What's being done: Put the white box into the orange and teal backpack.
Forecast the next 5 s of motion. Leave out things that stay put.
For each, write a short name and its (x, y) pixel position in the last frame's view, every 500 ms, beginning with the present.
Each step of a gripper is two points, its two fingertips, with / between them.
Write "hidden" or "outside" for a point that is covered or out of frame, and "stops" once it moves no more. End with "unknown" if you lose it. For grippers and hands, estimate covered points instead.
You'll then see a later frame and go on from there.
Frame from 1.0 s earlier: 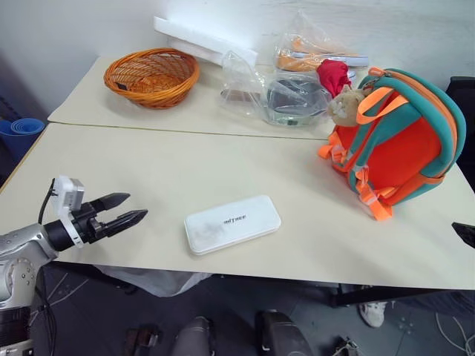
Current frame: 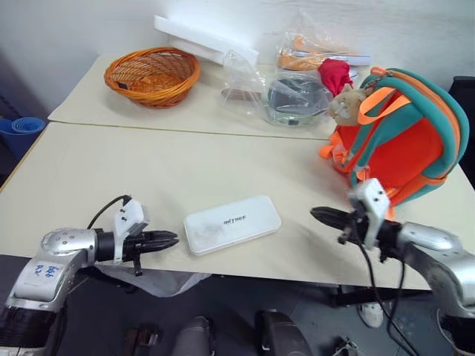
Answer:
white box: (232, 225) (240, 217) (240, 217) (246, 211) (236, 206) (233, 166) (234, 125) (236, 83) (279, 130) (297, 110) hidden
orange and teal backpack: (399, 139) (399, 139) (399, 139) (405, 142) (390, 137) (386, 150) (384, 166) (382, 182) (390, 194) (393, 198) (392, 197)
beige plush keychain: (347, 107) (347, 107) (347, 107) (355, 109) (340, 105) (337, 123) (334, 146) (332, 168) (344, 183) (344, 179) (335, 178)
left gripper: (179, 240)/(177, 235) (194, 214)/(193, 211) (195, 221)/(191, 222) (237, 211)/(232, 214) (226, 206)/(222, 209) (219, 171)/(216, 176) (217, 134)/(214, 140) (215, 97)/(212, 105) (255, 142)/(252, 141) (269, 122)/(266, 123) (296, 144)/(293, 140)
right gripper: (310, 212)/(312, 208) (286, 222)/(286, 219) (292, 216)/(295, 214) (291, 214)/(292, 210) (342, 176)/(346, 171) (340, 180)/(343, 175) (348, 201)/(351, 195) (357, 221)/(360, 214) (365, 235)/(368, 229) (375, 237)/(378, 230) (367, 228)/(371, 222)

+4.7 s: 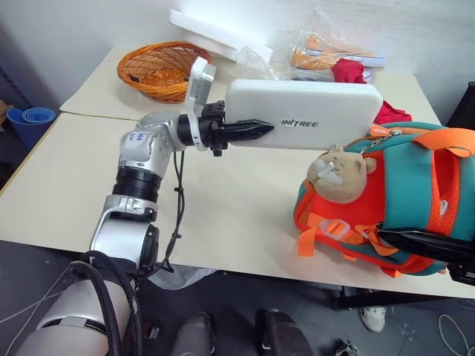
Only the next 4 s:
orange and teal backpack: (393, 198) (391, 196) (388, 194) (386, 193) (384, 192) (387, 195) (386, 200) (392, 205) (397, 212)
beige plush keychain: (339, 176) (333, 179) (327, 182) (315, 148) (317, 136) (319, 144) (298, 157) (288, 199) (281, 223)
left gripper: (275, 127)/(271, 127) (310, 155)/(308, 148) (345, 184)/(345, 170) (297, 168)/(300, 135) (326, 157)/(320, 123) (317, 163)/(314, 131) (294, 162)/(294, 147) (279, 206)/(284, 195) (231, 213)/(236, 191)
right gripper: (377, 232)/(380, 225) (360, 226)/(364, 220) (344, 220)/(349, 214) (342, 224)/(348, 218) (344, 222)/(349, 216) (344, 225)/(349, 219) (346, 234)/(351, 228) (359, 239)/(364, 235) (436, 259)/(445, 259)

